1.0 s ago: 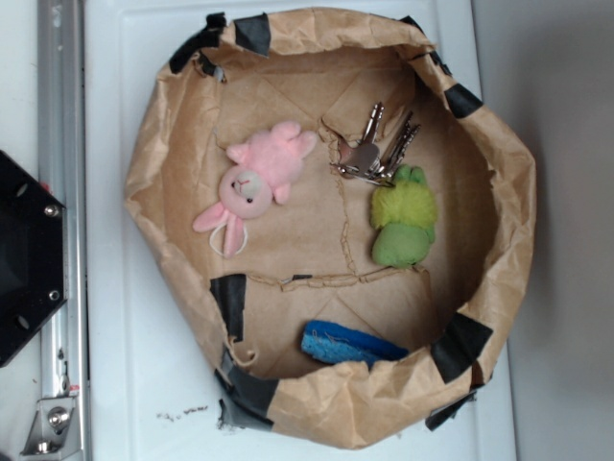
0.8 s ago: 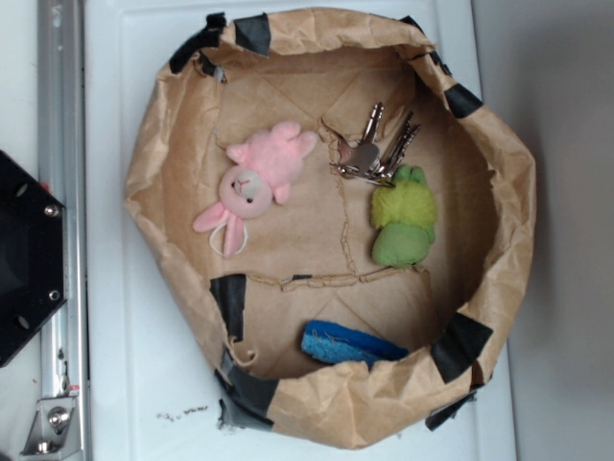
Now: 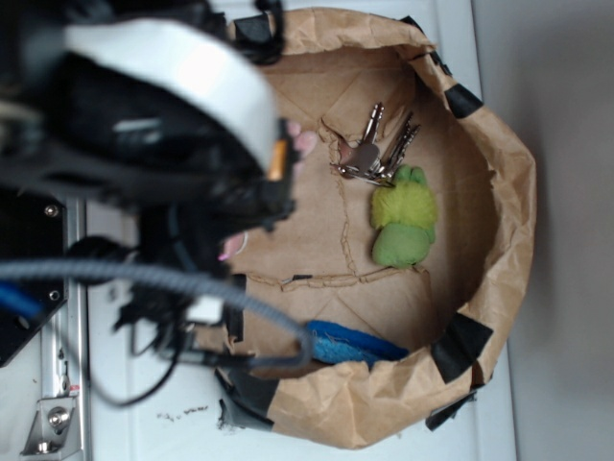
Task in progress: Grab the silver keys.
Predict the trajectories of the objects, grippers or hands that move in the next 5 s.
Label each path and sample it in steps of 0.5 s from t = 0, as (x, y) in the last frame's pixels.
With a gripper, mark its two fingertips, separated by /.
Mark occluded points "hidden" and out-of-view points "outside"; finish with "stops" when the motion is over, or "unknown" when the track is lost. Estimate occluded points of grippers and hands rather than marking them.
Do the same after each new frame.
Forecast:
silver keys: (376, 152) (376, 152) (376, 152) (376, 152) hidden hidden hidden (376, 152) (376, 152) (375, 156) (371, 185)
robot's right gripper: (218, 151)/(204, 277) (320, 169)/(291, 273) (322, 169)/(292, 274) (321, 169)/(292, 272) (354, 127)/(341, 220) (359, 128)/(344, 217) (360, 129)/(345, 217) (354, 134)/(341, 213) (356, 156)/(350, 193) (354, 161)/(351, 184) (340, 163)/(336, 186)

